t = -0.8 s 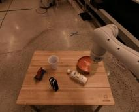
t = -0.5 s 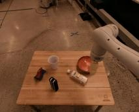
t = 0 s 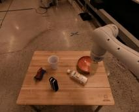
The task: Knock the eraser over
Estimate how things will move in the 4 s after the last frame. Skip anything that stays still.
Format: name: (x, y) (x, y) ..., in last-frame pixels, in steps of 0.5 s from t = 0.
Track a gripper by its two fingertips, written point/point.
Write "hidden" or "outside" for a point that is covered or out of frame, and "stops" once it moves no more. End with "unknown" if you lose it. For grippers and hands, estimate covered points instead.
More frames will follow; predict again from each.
black and white eraser: (54, 84) (54, 84) (54, 84) (54, 84) (54, 84) (54, 84) (54, 84) (52, 87) (48, 92)
robot's right gripper: (91, 60)/(91, 75) (91, 60)/(91, 75) (91, 60)/(91, 75) (89, 62)/(89, 77) (79, 68)/(79, 83) (70, 68)/(70, 82) (63, 69)/(62, 83) (58, 67)/(56, 81) (57, 73)/(55, 88)

